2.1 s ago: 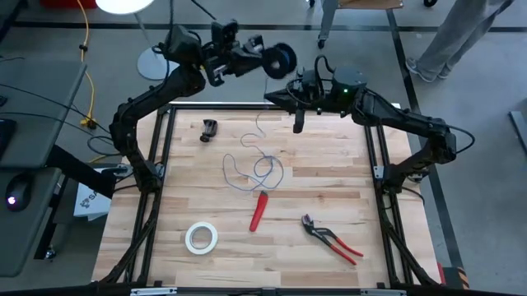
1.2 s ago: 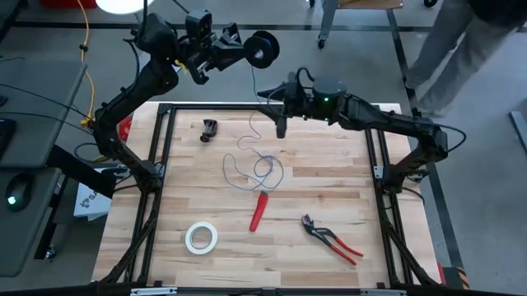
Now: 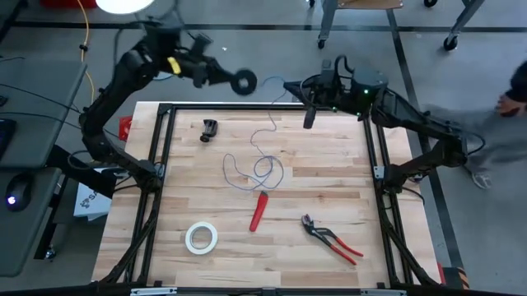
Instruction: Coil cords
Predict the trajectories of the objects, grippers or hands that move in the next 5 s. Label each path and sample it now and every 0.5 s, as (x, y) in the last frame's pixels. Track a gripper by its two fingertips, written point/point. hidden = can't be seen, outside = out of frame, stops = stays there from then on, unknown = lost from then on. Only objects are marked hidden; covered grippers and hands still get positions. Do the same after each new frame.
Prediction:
black spool with blue wire: (244, 82) (260, 89) (277, 96) (283, 90) (276, 65) (270, 45) (273, 46) (273, 44) (273, 41) stops
robot's left gripper: (239, 80)/(239, 80) (269, 113)/(269, 113) (279, 105)/(279, 105) (278, 88)/(278, 88) (266, 56)/(266, 56) (259, 46)/(259, 46) (263, 48)/(263, 48) (264, 46)/(264, 46) (263, 43)/(263, 43) stops
robot's right gripper: (284, 86)/(284, 86) (283, 86)/(283, 86) (281, 93)/(281, 93) (273, 90)/(273, 90) (275, 91)/(275, 91) (266, 93)/(270, 84) (256, 93)/(260, 82) (255, 101)/(258, 90) (257, 100)/(258, 98) stops

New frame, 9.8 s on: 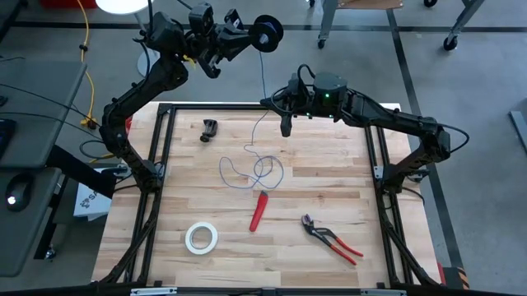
black spool with blue wire: (266, 34) (265, 31) (264, 29) (263, 29) (263, 29) (263, 31) (262, 31) (260, 29) (255, 24) (257, 28) (265, 45)
robot's left gripper: (256, 35)/(256, 35) (255, 33)/(255, 33) (254, 31)/(254, 31) (254, 30)/(254, 31) (252, 30)/(252, 30) (251, 31)/(251, 31) (250, 31)/(250, 31) (249, 30)/(249, 30) (239, 22)/(239, 22) (248, 31)/(248, 31) (257, 48)/(257, 48)
robot's right gripper: (261, 103)/(261, 103) (261, 103)/(261, 103) (261, 102)/(261, 102) (260, 102)/(260, 102) (260, 103)/(260, 103) (260, 103)/(260, 103) (260, 104)/(260, 104) (260, 105)/(260, 105) (272, 95)/(272, 95) (275, 99)/(275, 99) (277, 103)/(277, 103)

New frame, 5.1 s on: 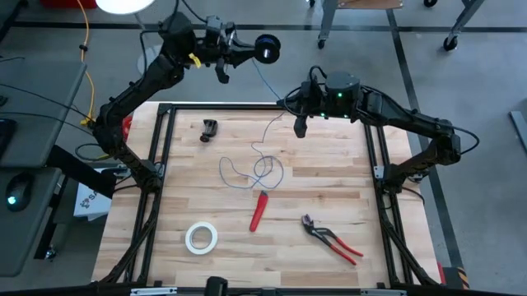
black spool with blue wire: (267, 49) (268, 64) (242, 47) (235, 48) (235, 49) (238, 47) (244, 47) (242, 46) (242, 49) (241, 58) (244, 75)
robot's left gripper: (260, 51)/(260, 51) (261, 65)/(261, 65) (229, 45)/(229, 45) (225, 49)/(225, 49) (227, 53)/(227, 53) (231, 52)/(231, 52) (236, 50)/(236, 50) (233, 48)/(233, 48) (234, 51)/(234, 51) (234, 56)/(234, 56) (227, 74)/(227, 74)

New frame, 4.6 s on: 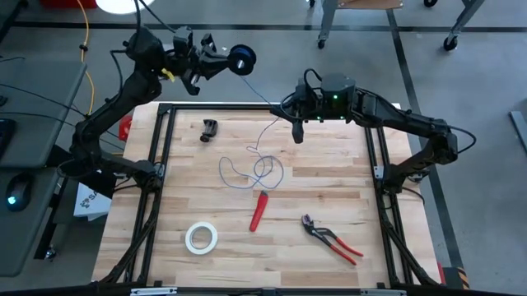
black spool with blue wire: (241, 60) (244, 79) (247, 97) (244, 96) (253, 104) (275, 113) (282, 98) (273, 70) (268, 56) (264, 48) (260, 44)
robot's left gripper: (233, 61)/(233, 61) (229, 79)/(229, 79) (240, 96)/(240, 96) (231, 76)/(231, 76) (246, 101)/(246, 101) (270, 111)/(270, 111) (278, 97)/(278, 97) (262, 60)/(262, 60) (260, 54)/(260, 54) (253, 45)/(253, 45) (250, 43)/(250, 43)
robot's right gripper: (271, 111)/(271, 111) (277, 110)/(277, 110) (279, 105)/(279, 105) (287, 103)/(287, 103) (288, 93)/(288, 93) (285, 94)/(285, 94) (275, 102)/(275, 102) (273, 104)/(273, 104) (269, 92)/(271, 85) (257, 102)/(259, 92) (252, 107)/(254, 95)

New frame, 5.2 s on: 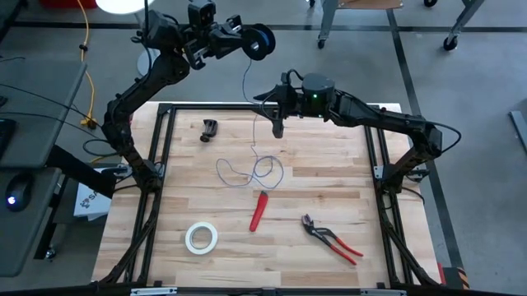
black spool with blue wire: (259, 42) (255, 33) (244, 35) (242, 68) (256, 94) (272, 117) (290, 119) (299, 115) (301, 121) (300, 119) (298, 91)
thin blue cord: (252, 152) (252, 150) (255, 146) (262, 143) (264, 147) (265, 153) (265, 155) (267, 151) (271, 145) (271, 147) (266, 155)
robot's left gripper: (248, 40)/(248, 40) (246, 34)/(246, 34) (234, 27)/(234, 27) (231, 64)/(231, 64) (258, 105)/(258, 105) (267, 112)/(267, 112) (283, 113)/(283, 113) (292, 100)/(292, 100) (294, 116)/(294, 116) (292, 112)/(292, 112) (288, 82)/(288, 82)
robot's right gripper: (252, 109)/(254, 99) (254, 110)/(254, 110) (271, 106)/(271, 106) (289, 89)/(289, 89) (292, 82)/(292, 82) (293, 81)/(293, 81) (291, 81)/(291, 81) (298, 76)/(298, 76) (303, 60)/(303, 60) (295, 63)/(295, 63) (277, 82)/(277, 82)

